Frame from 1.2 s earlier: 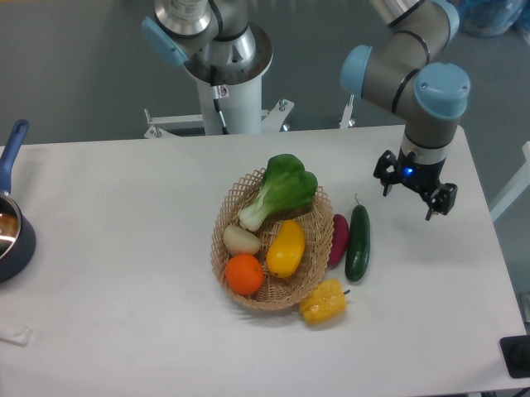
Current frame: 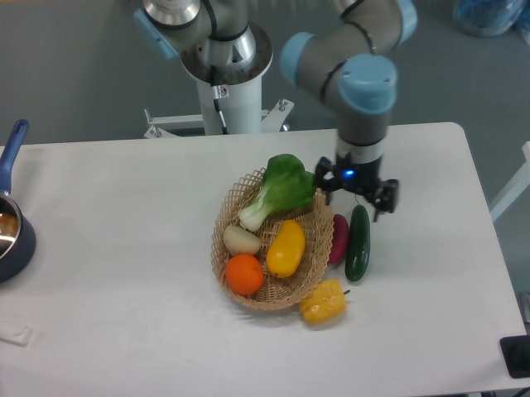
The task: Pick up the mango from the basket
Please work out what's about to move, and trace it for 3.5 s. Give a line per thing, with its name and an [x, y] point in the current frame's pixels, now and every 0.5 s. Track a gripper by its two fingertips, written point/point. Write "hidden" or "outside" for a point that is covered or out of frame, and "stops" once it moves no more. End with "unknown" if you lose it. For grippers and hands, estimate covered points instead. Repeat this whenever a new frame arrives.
yellow mango: [286, 248] [286, 248] [286, 248] [286, 248] [289, 249] [298, 244] [329, 234] [378, 222]
gripper: [378, 214]/[333, 200] [309, 237]/[269, 220] [309, 254]/[270, 235] [312, 256]/[273, 238] [310, 256]/[284, 244] [314, 247]/[300, 241] [334, 234]/[318, 230] [425, 211]/[406, 208]

